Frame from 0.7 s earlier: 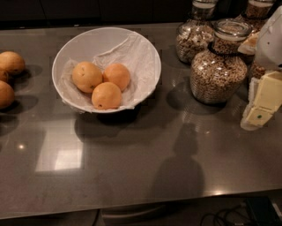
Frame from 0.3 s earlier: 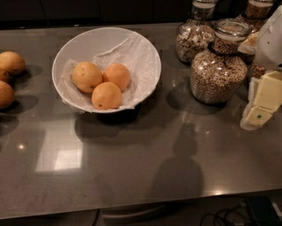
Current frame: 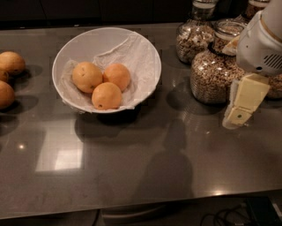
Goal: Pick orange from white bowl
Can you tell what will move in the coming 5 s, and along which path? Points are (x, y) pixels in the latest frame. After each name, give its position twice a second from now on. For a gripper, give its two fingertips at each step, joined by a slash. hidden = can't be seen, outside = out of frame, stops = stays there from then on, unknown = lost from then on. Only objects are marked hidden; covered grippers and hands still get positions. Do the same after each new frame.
robot gripper: (228, 126)/(223, 52) (194, 121)/(187, 49) (179, 119)/(171, 47) (164, 113)/(157, 44) (129, 96)/(125, 33) (120, 90)/(116, 28) (109, 90)/(106, 30) (96, 89)/(96, 32) (91, 84)/(91, 42) (87, 80)/(86, 54) (83, 83)/(83, 56)

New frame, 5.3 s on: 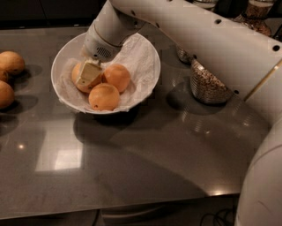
orange: (87, 77) (87, 78) (87, 77) (87, 77) (86, 76) (87, 77) (88, 77) (88, 77) (88, 77) (92, 65) (101, 49)
robot gripper: (80, 84)/(82, 55) (78, 90)/(80, 51) (79, 92)/(81, 52) (81, 92)/(84, 55) (83, 93)/(87, 58) (83, 94)/(88, 60) (83, 94)/(88, 62) (83, 94)/(88, 63) (83, 94)/(88, 63) (88, 83)/(92, 51) (98, 68)/(99, 34)

